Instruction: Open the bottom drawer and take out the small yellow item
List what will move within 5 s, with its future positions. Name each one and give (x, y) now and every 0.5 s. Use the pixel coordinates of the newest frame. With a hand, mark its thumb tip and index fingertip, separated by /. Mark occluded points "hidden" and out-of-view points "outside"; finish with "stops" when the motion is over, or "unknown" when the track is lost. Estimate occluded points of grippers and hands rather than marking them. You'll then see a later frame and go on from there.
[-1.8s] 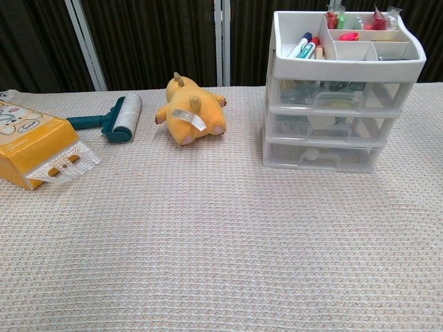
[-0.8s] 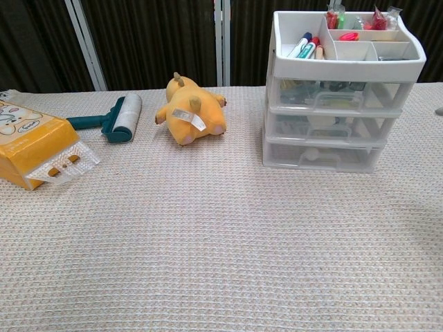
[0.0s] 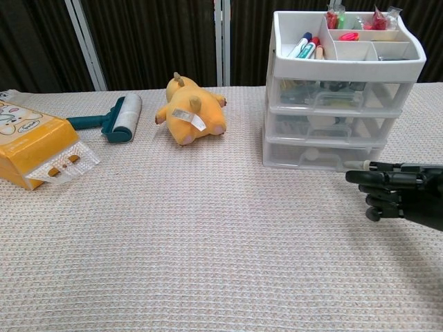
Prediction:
clear plastic bottom drawer: (320, 142) (320, 142) (320, 142) (320, 142) (320, 142) (320, 145) (321, 151) stops
black robot hand: (344, 165)/(347, 176) (315, 170)/(318, 172) (309, 165)/(308, 163) (307, 162)/(305, 157) (309, 157)/(309, 151) (306, 159)/(309, 154) (307, 167)/(314, 163) (304, 183)/(311, 181) (325, 165)/(333, 186) (354, 143)/(359, 183) (349, 157)/(354, 190)

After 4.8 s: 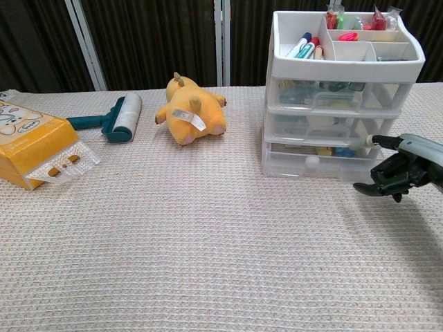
clear plastic bottom drawer: (321, 151) (323, 160) (327, 177) (334, 185) (336, 187) (336, 187) (336, 186) (336, 184) stops
small yellow eraser: (323, 147) (325, 155) (330, 173) (335, 180) (336, 182) (336, 182) (336, 181) (335, 177) (335, 173) stops
black robot hand: (350, 147)/(354, 185) (348, 176)/(354, 198) (357, 197)/(367, 221) (364, 199)/(378, 234) (363, 181)/(378, 232) (353, 165)/(370, 225) (344, 167)/(362, 222) (340, 173)/(357, 222) (341, 169)/(360, 212) (341, 164)/(362, 190) (340, 162)/(358, 181)

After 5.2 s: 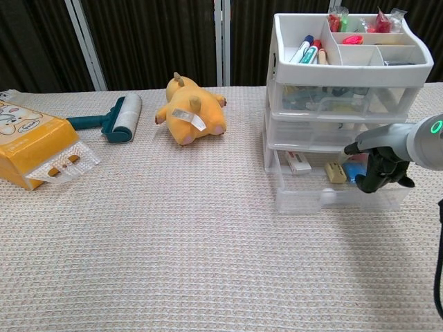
small yellow eraser: (335, 173) (336, 173) (337, 176) (336, 177) (335, 177) (335, 177) (336, 178) (341, 180) stops
black robot hand: (339, 162)/(356, 178) (337, 165)/(354, 184) (339, 176)/(356, 186) (338, 181)/(354, 183) (338, 177)/(354, 182) (338, 171)/(355, 183) (338, 179)/(354, 186) (342, 188)/(354, 187) (340, 183)/(354, 182) (348, 162)/(360, 183) (355, 153)/(359, 178)

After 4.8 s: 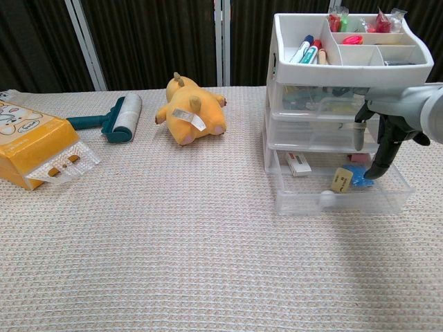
small yellow eraser: (341, 181) (341, 181) (341, 181) (341, 181) (341, 181) (341, 181) (341, 181) (341, 181) (341, 181) (344, 169) (385, 135)
black robot hand: (359, 149)/(365, 176) (350, 159)/(350, 181) (343, 163)/(342, 177) (342, 164)/(342, 180) (339, 166)/(340, 185) (339, 168)/(340, 187) (341, 171)/(339, 188) (342, 171)/(341, 183) (341, 171)/(341, 183) (345, 158)/(344, 172) (388, 121)/(387, 136)

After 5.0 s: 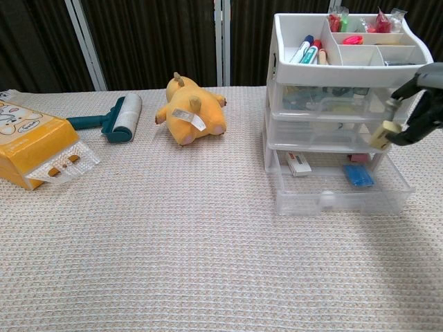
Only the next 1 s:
robot's right hand: (418, 122) outside outside

